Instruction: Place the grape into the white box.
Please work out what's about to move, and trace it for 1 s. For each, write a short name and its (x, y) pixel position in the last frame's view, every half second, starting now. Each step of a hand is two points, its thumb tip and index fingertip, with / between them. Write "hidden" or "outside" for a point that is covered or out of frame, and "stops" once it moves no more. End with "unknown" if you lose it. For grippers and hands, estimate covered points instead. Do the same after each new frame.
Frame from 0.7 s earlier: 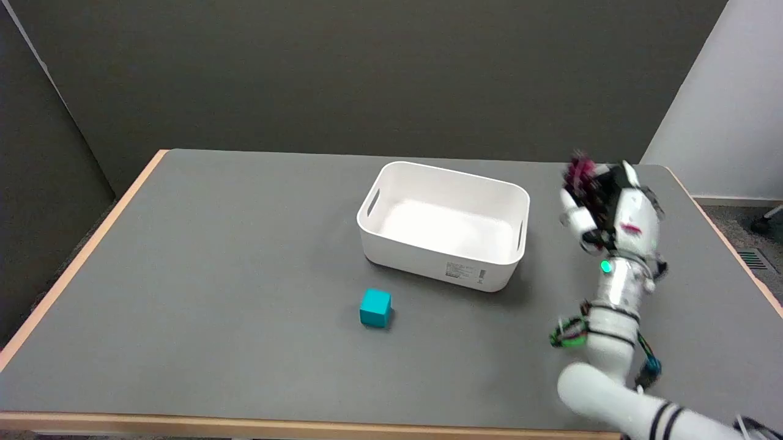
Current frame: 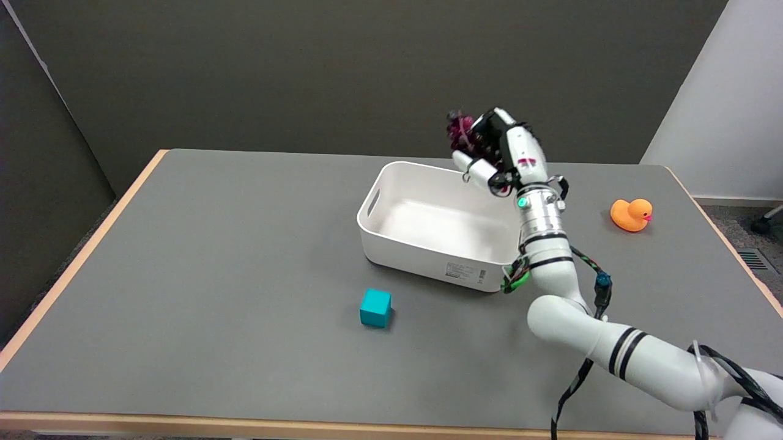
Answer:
purple grape bunch: (466, 136) (455, 185) (451, 232)
white robot hand: (455, 154)/(472, 126) (454, 183)/(480, 141) (461, 198)/(507, 131)

